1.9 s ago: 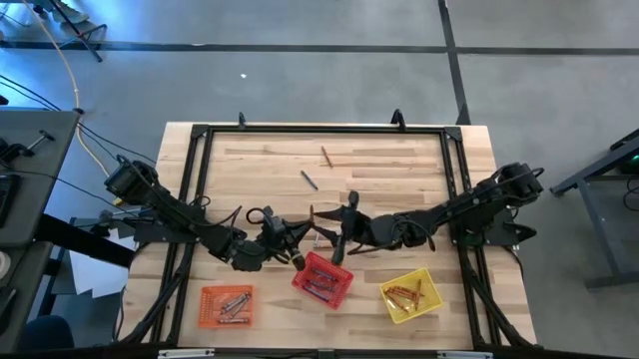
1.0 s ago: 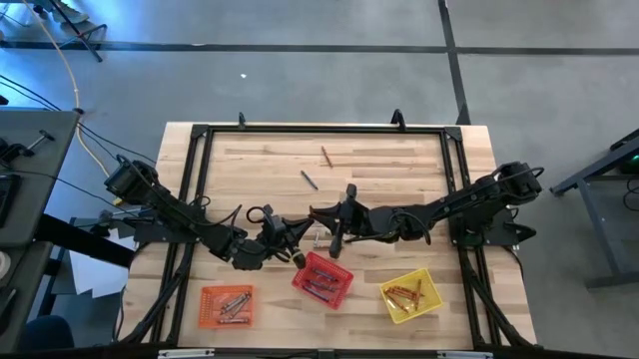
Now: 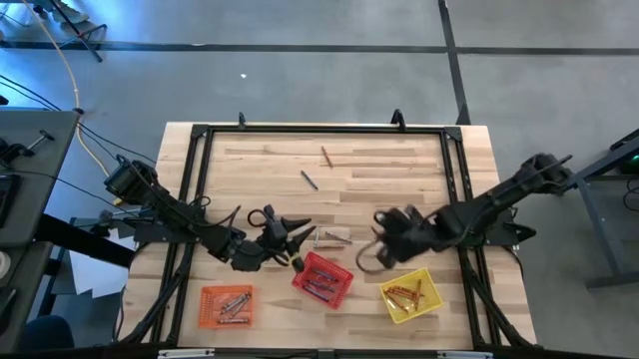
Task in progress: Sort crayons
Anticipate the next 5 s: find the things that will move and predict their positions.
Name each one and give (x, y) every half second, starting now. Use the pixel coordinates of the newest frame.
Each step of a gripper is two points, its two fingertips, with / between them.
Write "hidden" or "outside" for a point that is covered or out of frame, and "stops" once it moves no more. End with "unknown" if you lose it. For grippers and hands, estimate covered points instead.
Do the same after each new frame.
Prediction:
robot's right gripper: (378, 235)/(378, 235) (408, 282)/(408, 282) (413, 288)/(415, 287) (415, 293)/(419, 289) (424, 239)/(428, 235) (420, 233)/(423, 229) (413, 229)/(416, 224) (406, 225)/(409, 221) (410, 230)/(413, 226) (415, 230)/(416, 229) (405, 211)/(405, 211)

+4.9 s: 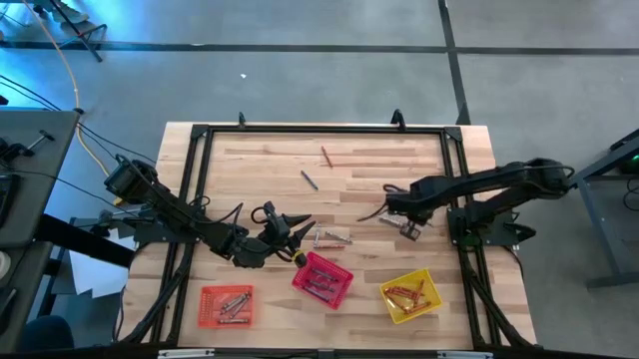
blue crayon: (421, 222) (383, 219) (345, 215) (335, 215) (330, 215) (326, 219) (327, 223) (326, 242) (315, 258) hidden (318, 285)
robot's left gripper: (312, 216)/(315, 221) (316, 214)/(319, 219) (325, 219)/(328, 225) (328, 216)/(332, 227) (330, 214)/(333, 226) (331, 217)/(333, 224) (332, 221)/(332, 221) (329, 257)/(329, 257) (312, 265)/(312, 266) (318, 271)/(319, 276) (324, 257)/(325, 263)
robot's right gripper: (418, 218)/(418, 218) (348, 194)/(348, 194) (338, 214)/(338, 214) (335, 215)/(335, 215) (328, 218)/(328, 218) (324, 217)/(324, 217) (328, 221)/(328, 217) (357, 236)/(358, 226) (361, 241)/(362, 231) stops

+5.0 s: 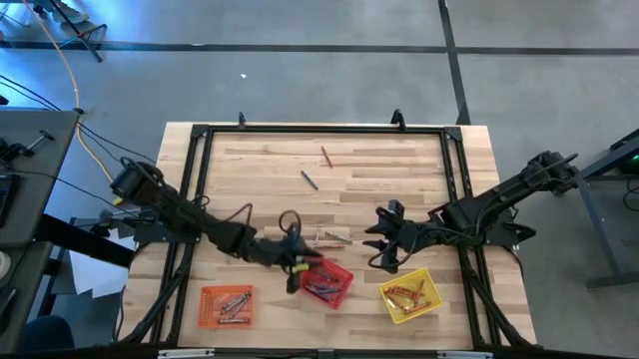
robot's left gripper: (324, 257)/(325, 263) (310, 217)/(311, 221) (310, 188)/(309, 193) (308, 179)/(307, 183) (307, 180)/(307, 184) (318, 162)/(319, 166) (308, 174)/(309, 180) (307, 171)/(305, 182) (306, 168)/(304, 178) (310, 172)/(309, 182) (307, 180)/(307, 183)
robot's right gripper: (364, 242)/(365, 233) (365, 236)/(367, 227) (363, 212)/(366, 203) (374, 190)/(378, 183) (375, 187)/(380, 179) stops

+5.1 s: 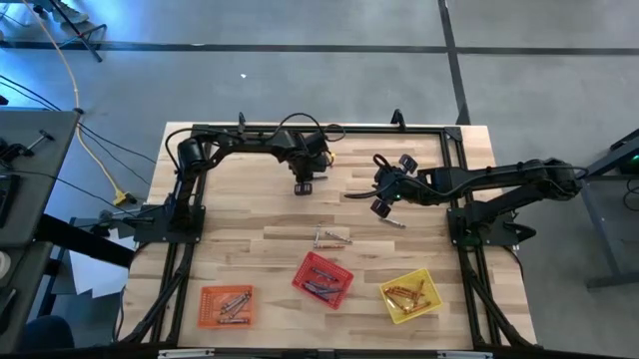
blue crayon: (316, 178) (321, 180) (334, 210) (338, 259) (333, 274) (324, 266) (322, 265) (320, 277) (320, 285) stops
robot's left gripper: (306, 182)/(306, 183) (309, 184)/(309, 184) (325, 205)/(325, 205) (334, 261)/(334, 261) (327, 278)/(327, 278) (318, 270)/(318, 270) (314, 270)/(314, 270) (314, 271)/(314, 272) (316, 270)/(316, 276) (332, 275)/(331, 282) (336, 266)/(335, 273)
robot's right gripper: (374, 185)/(378, 177) (374, 185)/(379, 178) (375, 185)/(380, 178) (372, 184)/(377, 177) (371, 184)/(377, 177) (370, 183)/(376, 177) (370, 183)/(376, 177) (371, 184)/(377, 178) (374, 191)/(380, 185) (394, 214)/(399, 207) (395, 226)/(399, 219)

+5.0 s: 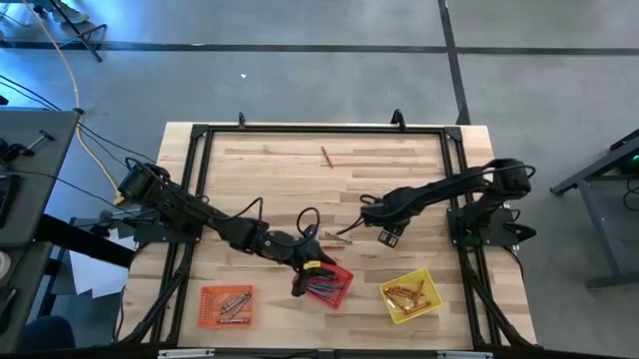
gray crayon: hidden hidden hidden hidden (360, 226) (345, 250) (339, 262) (331, 258) stops
robot's left gripper: (336, 266)/(335, 273) (334, 273)/(333, 280) (334, 275)/(333, 283) (331, 260)/(330, 269) (332, 253)/(332, 262) (332, 260)/(331, 270) (334, 254)/(331, 270) (337, 255)/(335, 271) (347, 257)/(346, 267) (346, 262)/(346, 262) (346, 258)/(346, 258)
robot's right gripper: (395, 226)/(399, 219) (394, 228)/(396, 222) (396, 224)/(397, 223) (380, 200)/(380, 200) (363, 223)/(363, 223) (341, 254)/(341, 254) (338, 262)/(338, 262) (328, 256)/(328, 256) (327, 258)/(327, 258) (330, 262)/(330, 262) (331, 267)/(332, 258)

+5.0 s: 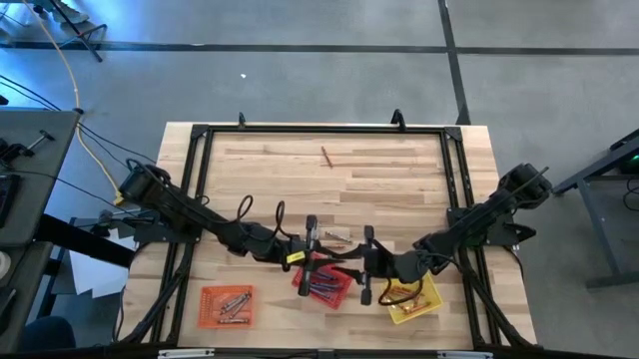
gray crayon: (332, 258) (318, 257) hidden hidden hidden hidden hidden (231, 303) stops
robot's left gripper: (346, 258)/(346, 258) (321, 256)/(321, 257) (267, 279)/(267, 279) (234, 295)/(234, 295) (231, 294)/(232, 296) (231, 302)/(233, 305) (259, 271)/(261, 274) (276, 225)/(278, 228) (277, 210)/(280, 213) stops
robot's right gripper: (331, 267)/(332, 258) (345, 267)/(346, 257) (349, 266)/(350, 256) (347, 253)/(349, 244) (347, 247)/(349, 238) (347, 246)/(349, 237) (347, 207)/(351, 200) (335, 180)/(340, 174) (327, 167)/(331, 161) stops

